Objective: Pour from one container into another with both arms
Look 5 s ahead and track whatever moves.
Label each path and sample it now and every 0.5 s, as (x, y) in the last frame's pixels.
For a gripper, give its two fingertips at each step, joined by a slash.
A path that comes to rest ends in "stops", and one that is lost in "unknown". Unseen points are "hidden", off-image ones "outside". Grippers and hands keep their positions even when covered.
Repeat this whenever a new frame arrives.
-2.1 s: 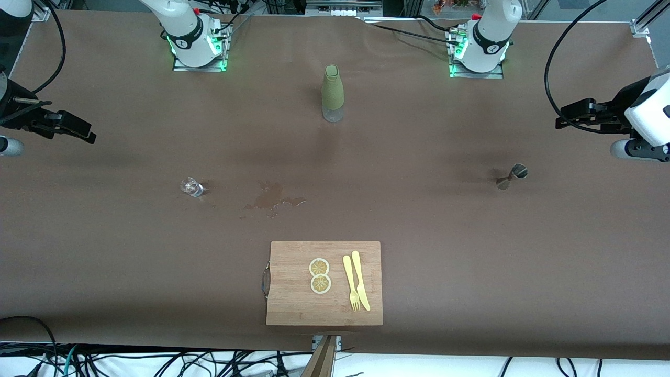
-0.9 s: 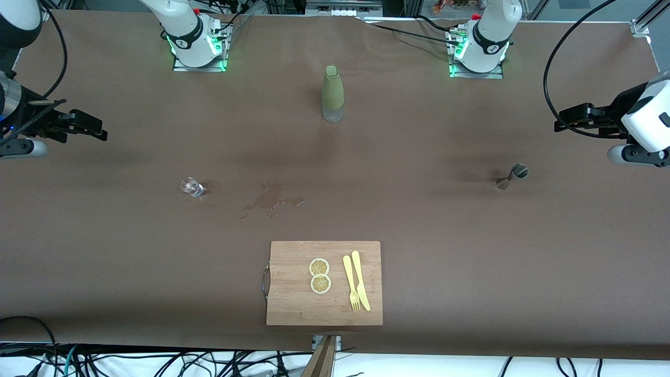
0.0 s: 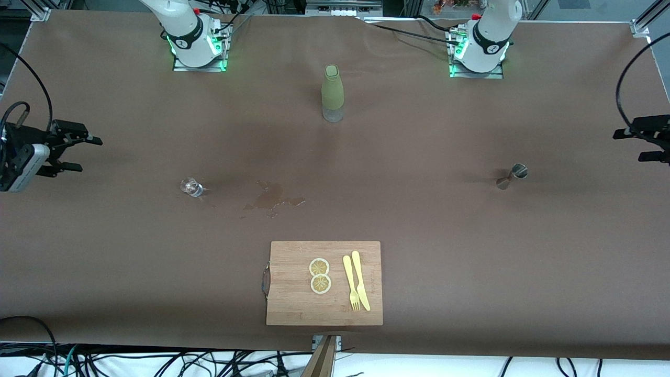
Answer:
small clear glass: (193, 187) (193, 187) (193, 187) (193, 187) (193, 187) (193, 187) (193, 186) (189, 186) (187, 189) (188, 191) (211, 187)
metal jigger: (512, 176) (512, 176) (512, 176) (512, 176) (512, 176) (512, 176) (512, 176) (512, 177) (507, 180) (458, 188) (390, 193)
robot's left gripper: (617, 134)/(639, 156) (594, 136)/(590, 166) (555, 146)/(551, 175) (534, 156)/(534, 182) (514, 167)/(516, 193) (511, 167)/(512, 193) (509, 169)/(510, 191) (507, 175)/(507, 186) (505, 179)/(505, 184) (457, 187)/(457, 193) (384, 195)/(382, 201)
robot's right gripper: (82, 168)/(100, 143) (115, 188)/(122, 159) (150, 206)/(154, 177) (176, 207)/(179, 181) (198, 204)/(199, 178) (205, 201)/(205, 177) (210, 188)/(210, 183) (210, 187)/(209, 183) (206, 190)/(206, 186) (203, 196)/(203, 191) (226, 191)/(226, 186)

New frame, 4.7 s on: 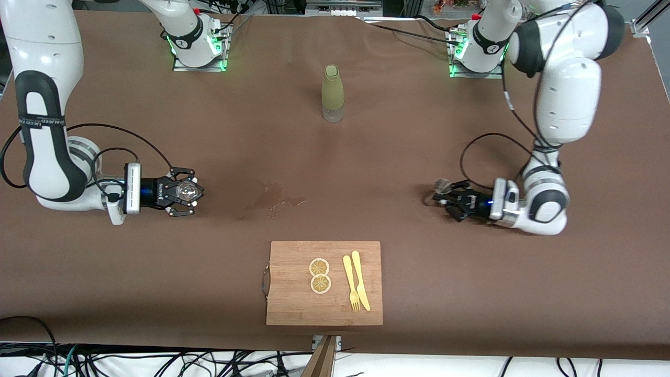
small clear glass: (188, 192) (222, 185) (251, 179) (268, 178) (275, 179) (278, 178) (280, 178) (282, 178) (278, 178) (268, 178) (258, 178)
metal jigger: (437, 192) (366, 194) (320, 194) (301, 192) (297, 192) (297, 192) (298, 190) (298, 189) (302, 190) (307, 194) (314, 197)
robot's left gripper: (432, 191)/(431, 197) (359, 196)/(358, 202) (316, 193)/(315, 199) (299, 189)/(299, 195) (298, 190)/(297, 196) (298, 190)/(298, 197) (297, 188)/(297, 195) (297, 187)/(297, 193) (298, 187)/(297, 193) (299, 188)/(298, 195) (313, 196)/(312, 203)
robot's right gripper: (209, 194)/(209, 190) (240, 188)/(239, 183) (271, 183)/(271, 178) (288, 183)/(288, 178) (292, 182)/(292, 177) (290, 182)/(291, 178) (290, 184)/(291, 179) (291, 184)/(291, 179) (293, 183)/(293, 178) (295, 185)/(296, 180) (276, 183)/(277, 178)

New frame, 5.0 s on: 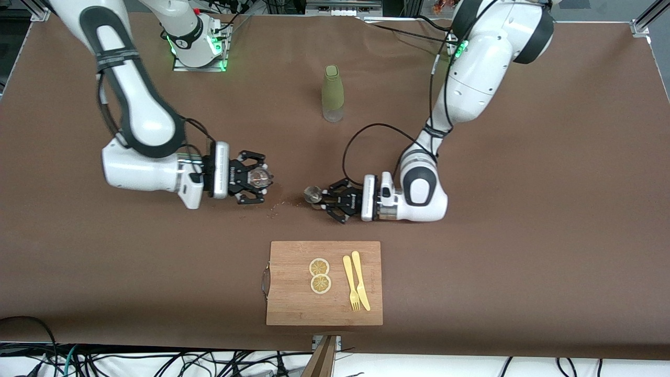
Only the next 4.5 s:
small clear glass: (259, 178) (241, 177) (224, 176) (206, 175) stops
metal jigger: (313, 197) (379, 192) (444, 188) (510, 183) (515, 179) (519, 175) stops
robot's left gripper: (312, 196)/(312, 202) (373, 201)/(372, 208) (449, 197)/(449, 203) (506, 185)/(507, 190) (517, 176)/(518, 182) (515, 171)/(516, 182) (536, 162)/(531, 188) (571, 159)/(565, 187) (570, 156)/(577, 180) (569, 147)/(595, 173)
robot's right gripper: (277, 183)/(277, 178) (230, 179)/(229, 175) (221, 178)/(221, 174) (223, 176)/(222, 172) (223, 179)/(222, 174) (208, 188)/(206, 166) (166, 187)/(166, 160) (143, 176)/(145, 147) (108, 162)/(119, 134) (61, 166)/(91, 149)

